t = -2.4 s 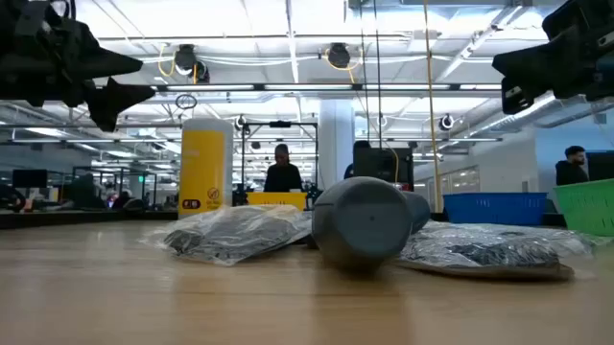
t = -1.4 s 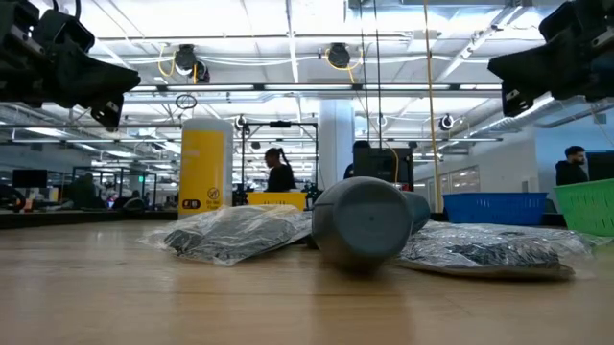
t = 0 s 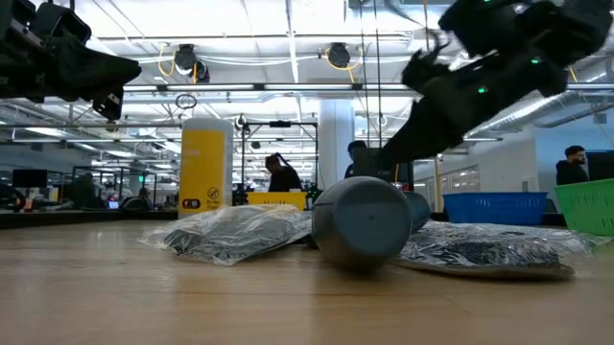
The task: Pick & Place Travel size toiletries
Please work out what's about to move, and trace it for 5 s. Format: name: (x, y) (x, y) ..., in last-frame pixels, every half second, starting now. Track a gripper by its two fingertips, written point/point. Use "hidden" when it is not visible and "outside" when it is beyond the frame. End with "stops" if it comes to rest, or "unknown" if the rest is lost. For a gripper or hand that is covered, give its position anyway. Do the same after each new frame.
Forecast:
robot's left gripper: (142, 68)/(140, 66) (142, 68)/(140, 66) (143, 70)/(141, 68) (143, 70)/(141, 68) (143, 74)/(141, 72) (143, 75)/(141, 73) (143, 74)/(141, 72) (143, 73)/(141, 71) (143, 73)/(141, 71) (143, 73)/(141, 71) (134, 24)/(131, 21)
robot's right gripper: (373, 169)/(378, 173) (346, 206)/(362, 207) (344, 230)/(351, 229) (390, 182)/(390, 182) (386, 189)/(380, 186) (376, 237)/(369, 232) (496, 181)/(495, 181) outside outside (590, 160)/(595, 166) (484, 13)/(455, 48)

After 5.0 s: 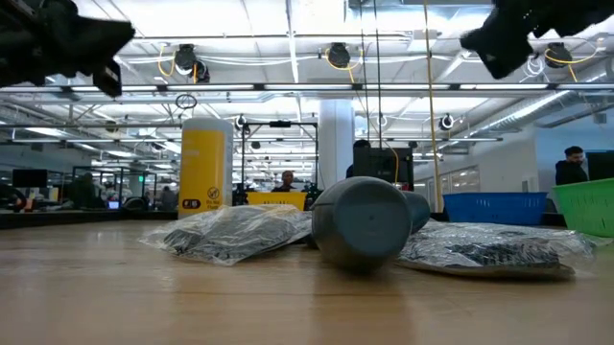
robot's left gripper: (134, 24)/(131, 21) (176, 46)/(174, 44) (250, 87)/(250, 85) (290, 80)/(290, 78) (289, 81)/(290, 80) (281, 103)/(281, 101) (277, 110)/(278, 109) (278, 109)/(279, 108) (265, 113)/(264, 112) (270, 123)/(267, 118) (283, 189)/(271, 193)
robot's right gripper: (484, 13)/(455, 48) (437, 111)/(424, 123) (428, 149)/(412, 157) (424, 142)/(409, 149) (424, 143)/(409, 150) (424, 143)/(409, 150) (424, 144)/(409, 150) (423, 145)/(409, 151) (429, 146)/(411, 153) (430, 146)/(411, 153) (432, 154)/(414, 161)

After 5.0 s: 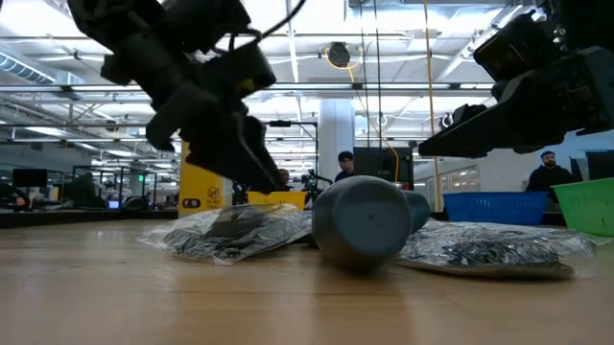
dark blue tube: hidden hidden (297, 221) (297, 220) hidden hidden hidden (240, 11) hidden hidden hidden
black brush in clear bag: (230, 234) (211, 238) (202, 239) (200, 240) (194, 237) (189, 239) (188, 244) stops
wooden brush in clear bag: (489, 252) (489, 252) (501, 254) (505, 255) stops
dark grey bottle: (362, 223) (362, 223) (355, 223) (352, 223) stops
teal toiletry bottle: (399, 215) (402, 215) (425, 217) (431, 218) stops
robot's left gripper: (283, 189)/(271, 193) (268, 215)/(245, 225) (285, 232)/(266, 243) (259, 232)/(244, 236) (310, 200)/(287, 207) (312, 226)/(292, 236) (291, 172)/(282, 171) outside outside outside outside
robot's right gripper: (432, 154)/(414, 161) (432, 154)/(414, 161) (432, 156)/(414, 162) (432, 155)/(414, 162) (432, 155)/(414, 162) (432, 155)/(414, 162) (432, 155)/(414, 162) (432, 155)/(414, 162) (431, 153)/(414, 160) (431, 150)/(415, 164) (449, 146)/(424, 167)

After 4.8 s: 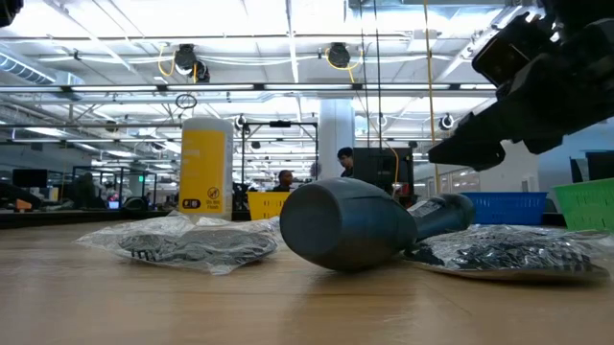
wooden brush in clear bag: (508, 255) (508, 255) (508, 255) (508, 255) (508, 255) (508, 255) (508, 255) (508, 255) (508, 255) (485, 242) (473, 193)
robot's left gripper: outside outside outside outside outside (142, 9)/outside (267, 93)/(275, 72) (285, 130)/(293, 116) (284, 132)/(291, 116) (291, 120)/(295, 99) (297, 82)/(296, 53)
robot's right gripper: (446, 147)/(423, 167) (449, 146)/(424, 167) (449, 146)/(424, 166) (449, 146)/(424, 167) (448, 143)/(424, 165) (457, 138)/(427, 157) (472, 115)/(433, 134) (574, 159)/(460, 164) outside/(481, 204) (505, 275)/(463, 253) (509, 108)/(508, 108)

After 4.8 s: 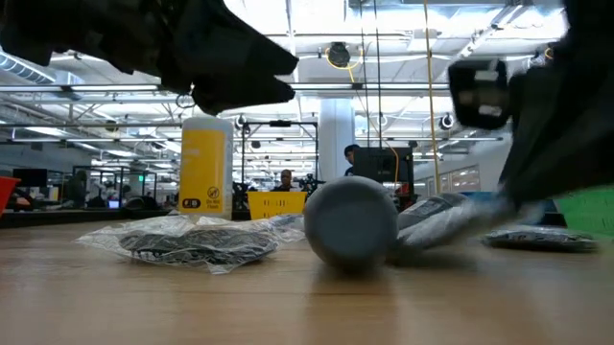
wooden brush in clear bag: (460, 223) (491, 147) (458, 141) (448, 135) (437, 143) (426, 146) (428, 137) (410, 135) (395, 115) (372, 119) (348, 117)
dark grey bottle: (351, 223) (371, 222) (361, 222) stops
robot's left gripper: (295, 89)/(295, 62) (302, 99)/(304, 73) (339, 133)/(347, 107) (354, 140)/(366, 110) (343, 150)/(365, 123) (362, 164)/(373, 125) (369, 144)/(375, 89) (364, 161)/(376, 111) (374, 131)/(378, 75) (377, 120)/(381, 74) (368, 126)/(369, 121)
robot's right gripper: (491, 199)/(487, 197) (508, 88)/(508, 88) (465, 93)/(465, 93) (459, 92)/(459, 92) (434, 123)/(434, 123) (427, 118)/(427, 118) (437, 116)/(437, 116) (419, 113)/(419, 113) (407, 106)/(407, 106) (384, 117)/(384, 117) (394, 148)/(389, 113)

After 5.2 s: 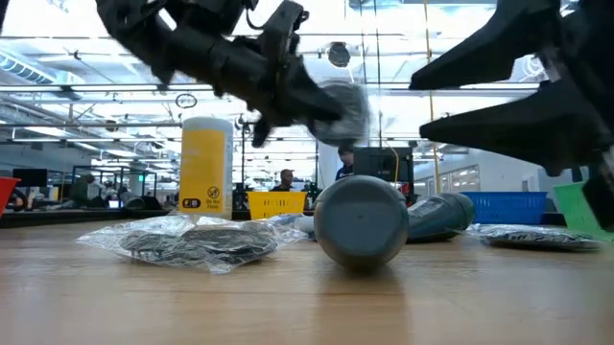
wooden brush in clear bag: (339, 114) (316, 143) (294, 172) (279, 202) hidden hidden hidden hidden hidden hidden hidden
yellow wipes canister: (206, 172) (203, 172) (200, 172) (197, 172) (190, 172) (190, 172) (188, 172) (182, 172) (177, 172) stops
robot's left gripper: (337, 113)/(338, 112) (276, 153)/(277, 152) (279, 187)/(284, 185) (276, 189)/(284, 186) (285, 144)/(302, 133) (253, 153)/(266, 157) (226, 173)/(234, 179) (206, 175)/(214, 181) (229, 169)/(237, 176) (299, 147)/(307, 151) (291, 136)/(299, 142)
robot's right gripper: (414, 145)/(406, 101) (396, 149)/(392, 111) (392, 153)/(388, 118) (396, 162)/(392, 126) (395, 162)/(391, 127) (394, 161)/(390, 128) (394, 160)/(391, 128) (394, 161)/(391, 128) (394, 157)/(392, 128) (448, 60)/(445, 61) (439, 140)/(429, 150)

